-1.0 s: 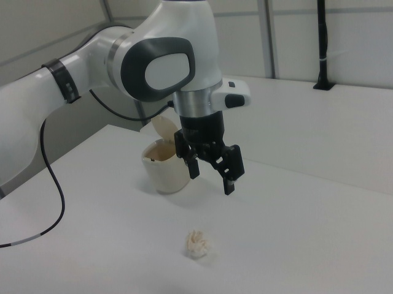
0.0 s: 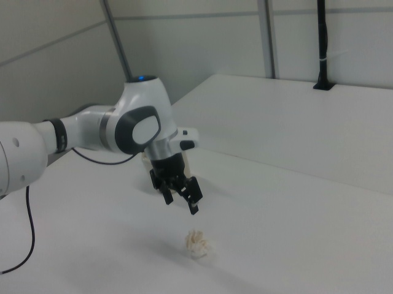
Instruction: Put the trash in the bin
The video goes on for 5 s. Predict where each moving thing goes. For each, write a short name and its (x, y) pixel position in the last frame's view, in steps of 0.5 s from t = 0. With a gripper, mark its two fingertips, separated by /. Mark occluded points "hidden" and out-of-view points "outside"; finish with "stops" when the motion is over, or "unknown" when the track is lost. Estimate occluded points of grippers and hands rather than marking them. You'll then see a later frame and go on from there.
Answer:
crumpled white paper: (197, 244) (197, 244) (197, 245) (196, 246) (200, 216) (173, 174) (157, 149) hidden hidden hidden hidden
gripper: (195, 212)/(172, 204) (200, 234)/(180, 227) (201, 243)/(182, 236) (200, 246)/(190, 243) (201, 217)/(197, 215) (178, 166)/(176, 164) (149, 148)/(147, 145) (155, 156)/(151, 148) (157, 149)/(149, 133) (137, 152)/(124, 140) (159, 172)/(137, 165)

